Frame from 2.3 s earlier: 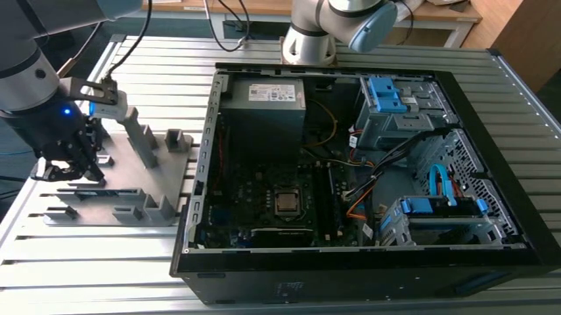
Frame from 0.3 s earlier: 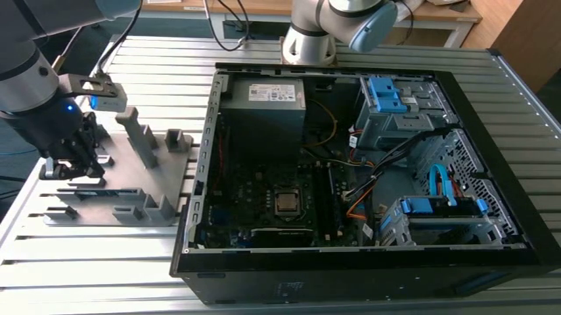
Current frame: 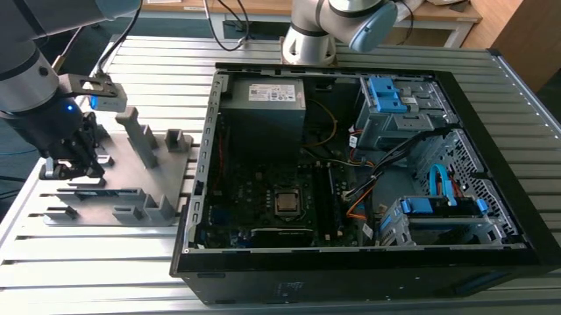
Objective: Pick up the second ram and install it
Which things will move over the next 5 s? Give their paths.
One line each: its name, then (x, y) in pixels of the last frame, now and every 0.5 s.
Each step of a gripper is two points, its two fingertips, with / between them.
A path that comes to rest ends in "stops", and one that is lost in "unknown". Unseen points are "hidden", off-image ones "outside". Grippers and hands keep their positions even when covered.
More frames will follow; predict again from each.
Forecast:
gripper: (97, 175)/(97, 175) (97, 175)/(97, 176) (99, 170)/(95, 181) (99, 169)/(93, 182) (97, 170)/(91, 183) (97, 172)/(91, 185) (98, 173)/(92, 186) (98, 174)/(93, 187) stops

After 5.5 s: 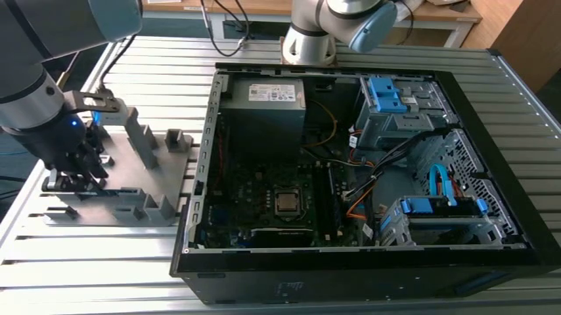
gripper: (101, 178)/(96, 191) (102, 179)/(96, 192) (101, 178)/(96, 190) (99, 176)/(93, 189) (98, 181)/(93, 194) (101, 184)/(95, 197) (102, 186)/(97, 199) (102, 186)/(97, 199) (100, 191)/(99, 194) stops

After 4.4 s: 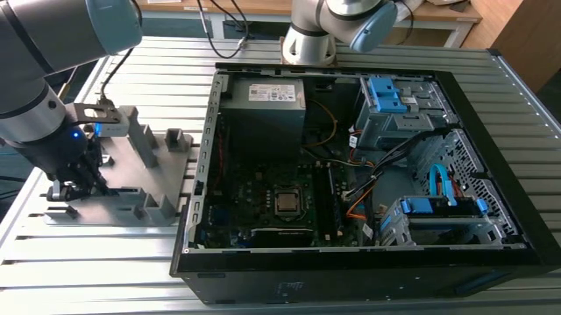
green RAM stick: (98, 193) (98, 193) (98, 193) (98, 193) (96, 189) (93, 184) (90, 180) (88, 178) (86, 176) (85, 175) (83, 173)
gripper: (100, 192)/(99, 194) (100, 192)/(100, 194) (100, 192)/(100, 194) (100, 191)/(99, 193) (96, 187)/(96, 189) (93, 183)/(92, 185) (90, 180)/(89, 182) (88, 178)/(87, 179) (87, 176)/(86, 178) (85, 174)/(84, 176) (83, 172)/(82, 174)

